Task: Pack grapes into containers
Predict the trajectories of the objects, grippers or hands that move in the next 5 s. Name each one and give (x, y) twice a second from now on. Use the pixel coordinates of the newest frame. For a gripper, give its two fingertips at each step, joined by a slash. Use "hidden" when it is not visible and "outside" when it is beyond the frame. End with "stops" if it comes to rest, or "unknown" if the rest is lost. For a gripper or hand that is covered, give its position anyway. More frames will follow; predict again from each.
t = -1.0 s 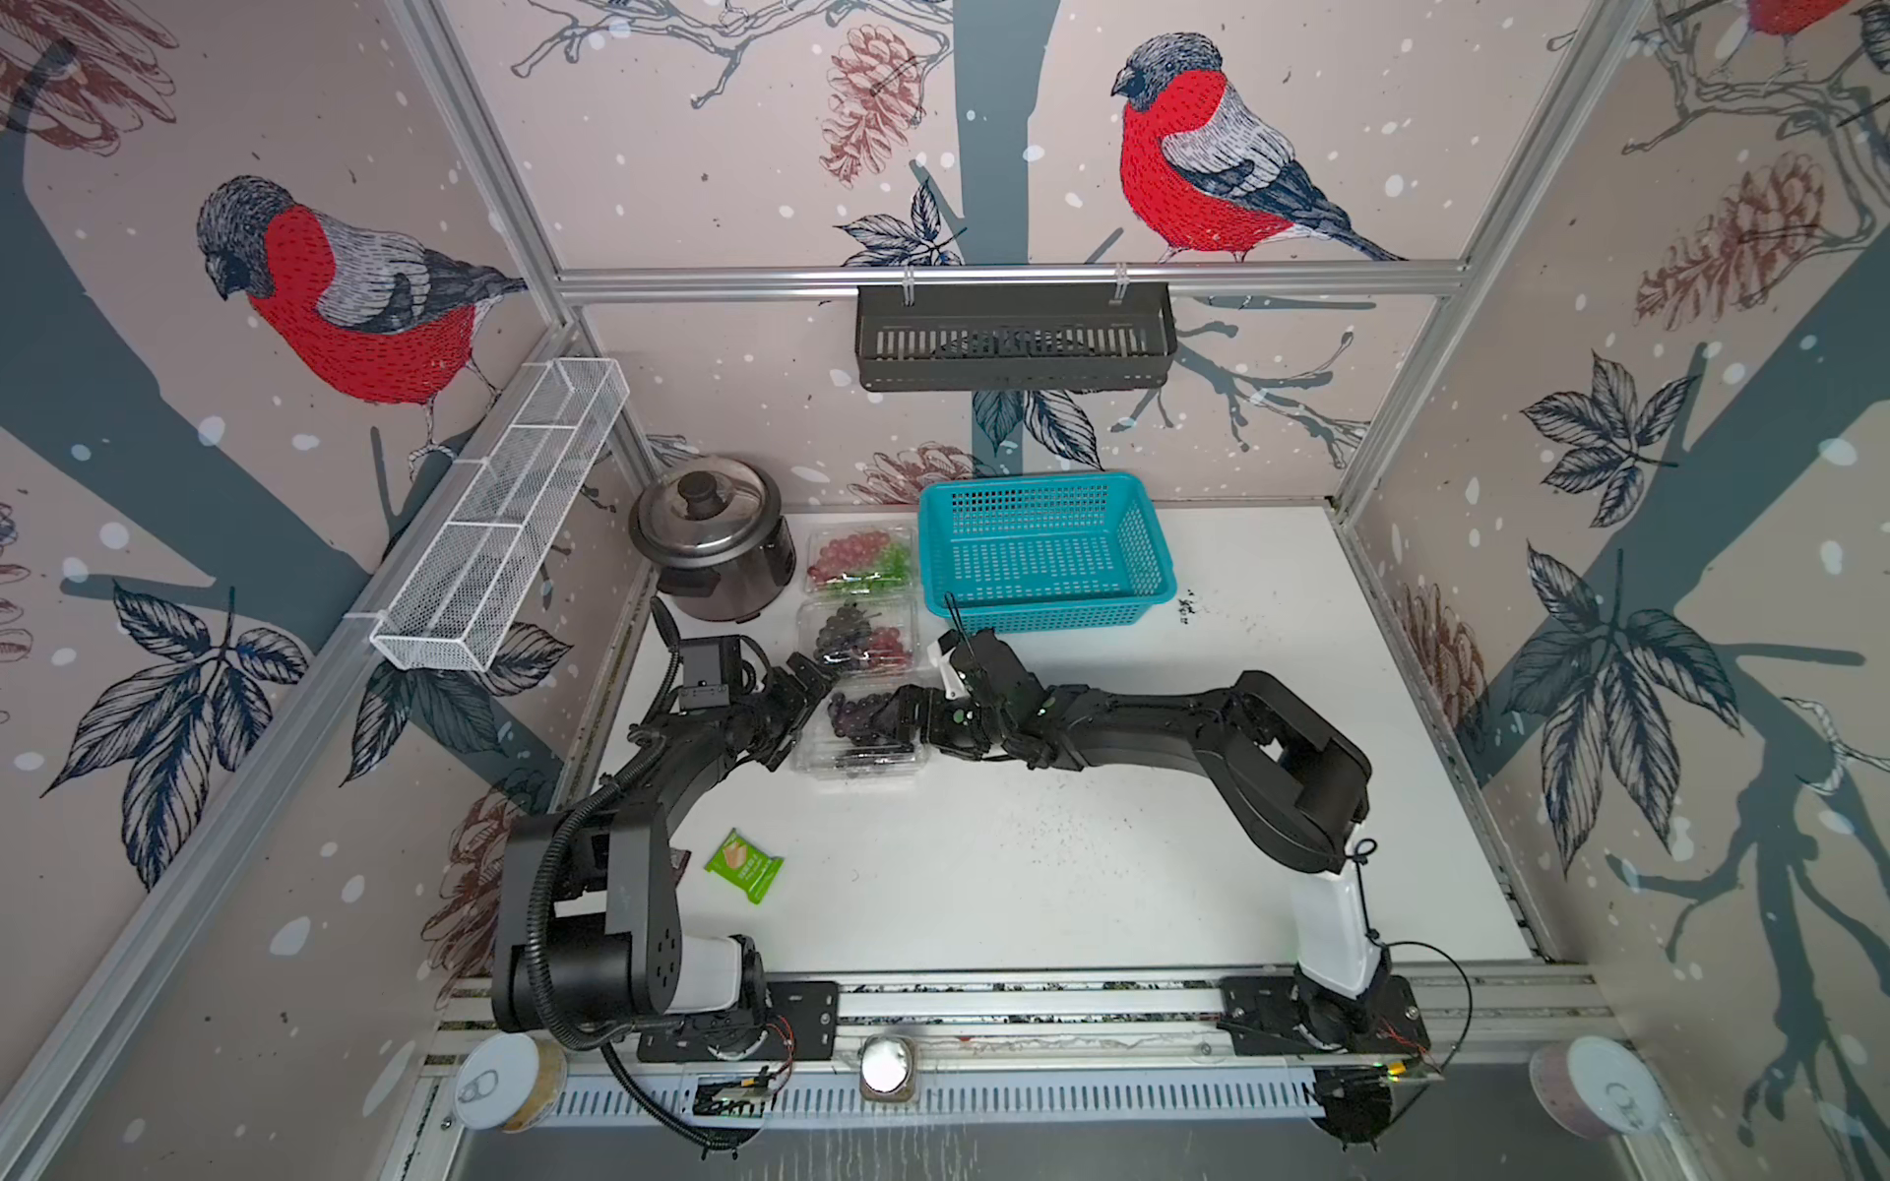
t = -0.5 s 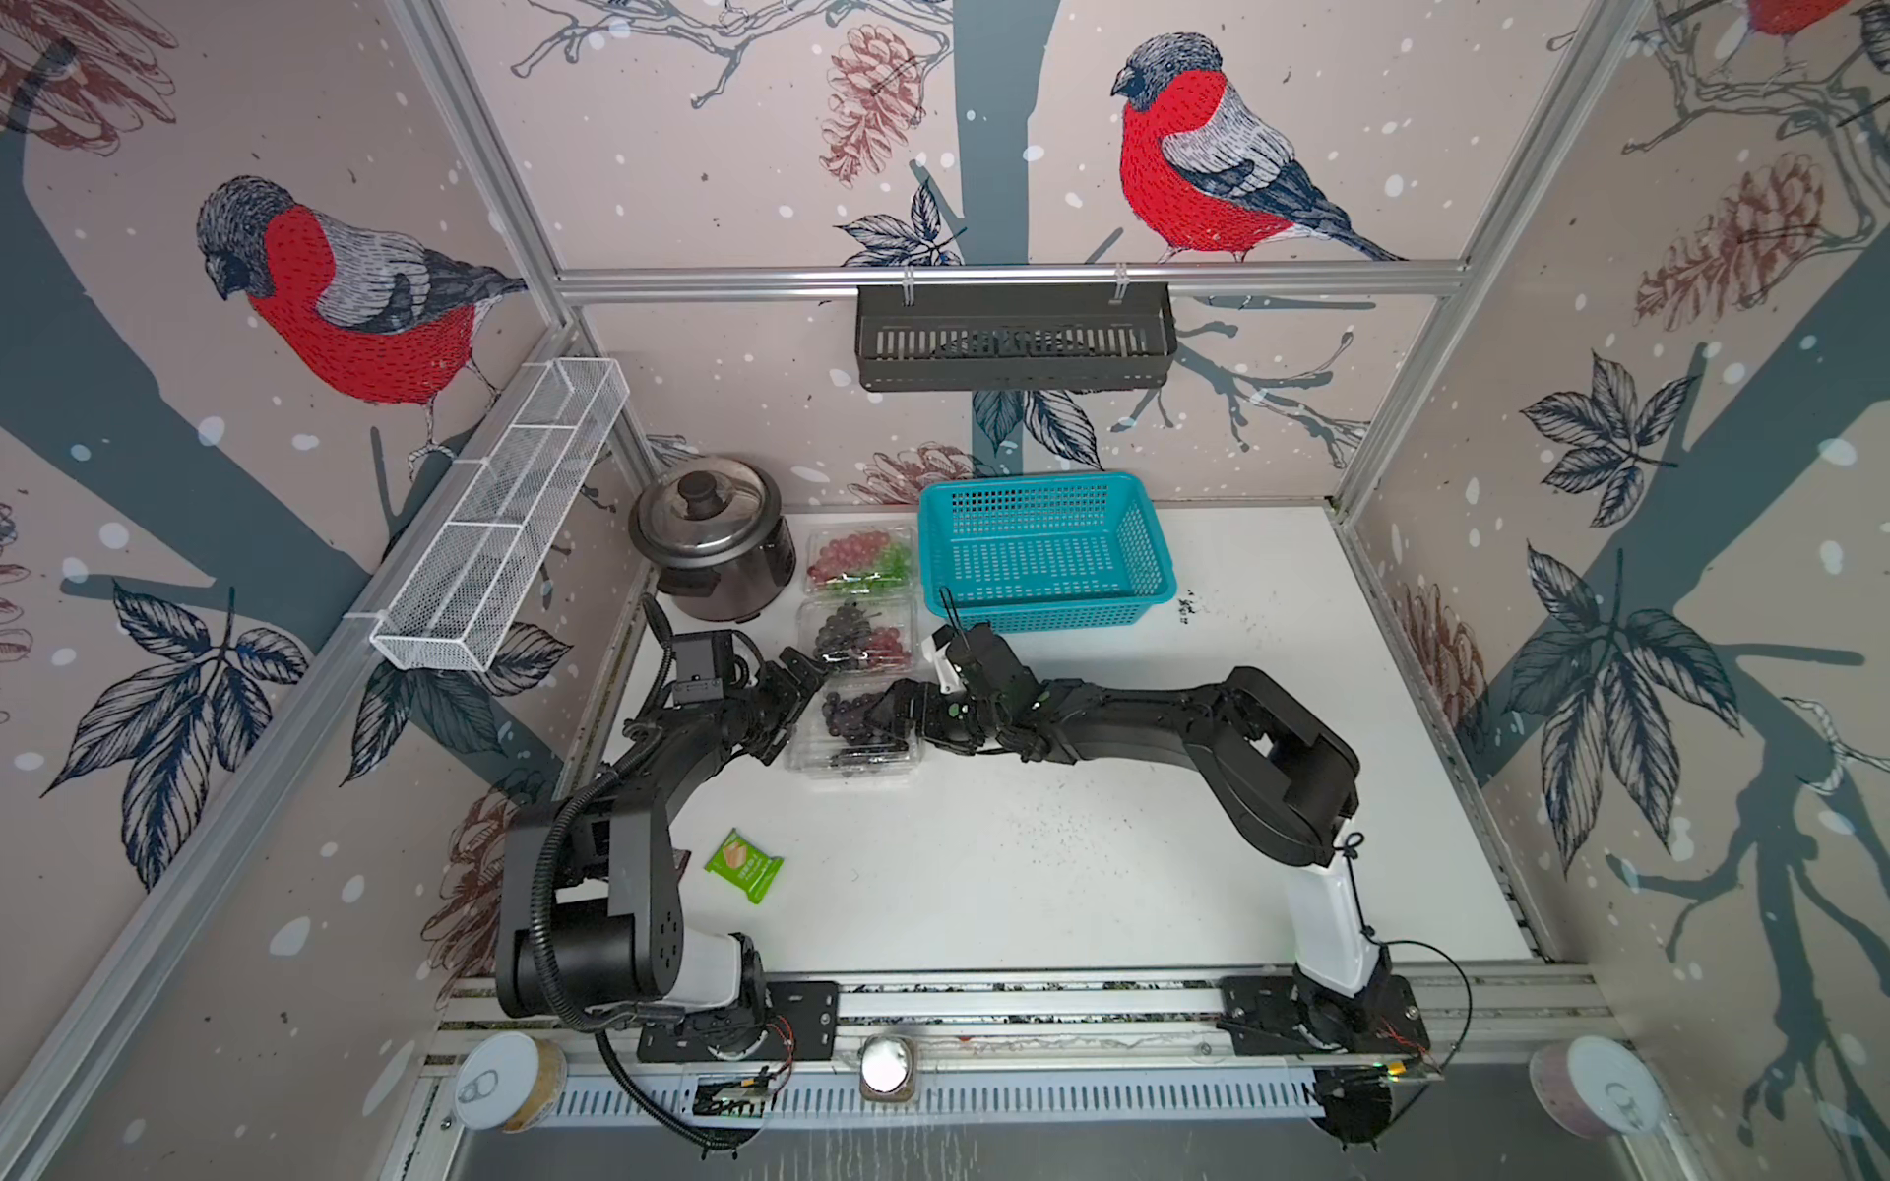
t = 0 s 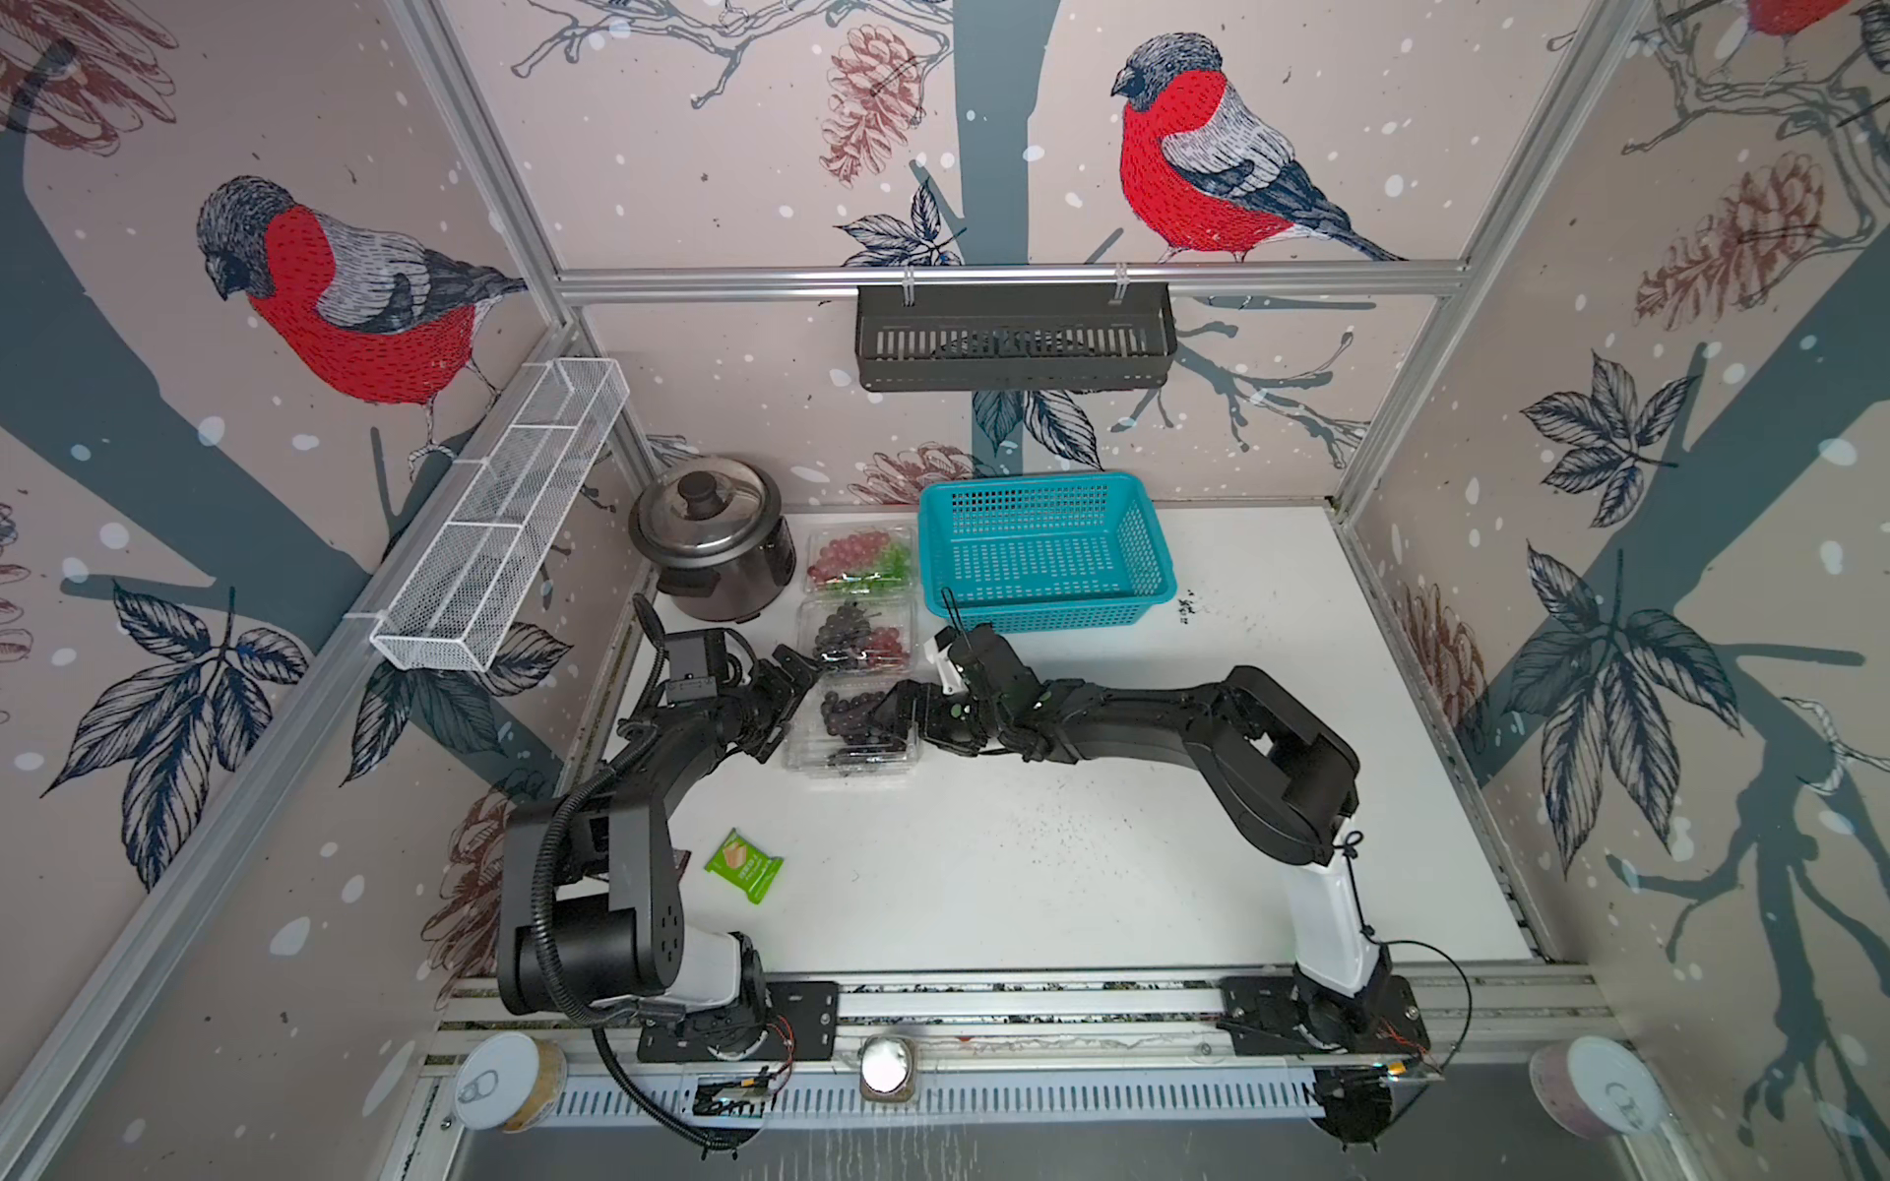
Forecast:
robot's left gripper: (789, 722)/(822, 668) (755, 707)/(793, 653) (644, 709)/(695, 649) (622, 744)/(678, 685) (651, 734)/(713, 688) (660, 721)/(727, 683) (679, 709)/(750, 682) (696, 691)/(767, 672) (719, 668)/(789, 659) stops
robot's right gripper: (868, 718)/(918, 732) (898, 695)/(948, 708) (1073, 627)/(1127, 650) (1240, 641)/(1304, 681) (1307, 655)/(1380, 698) (1293, 666)/(1371, 701) (1281, 665)/(1362, 696) (1315, 666)/(1393, 704) (1282, 644)/(1359, 671) stops

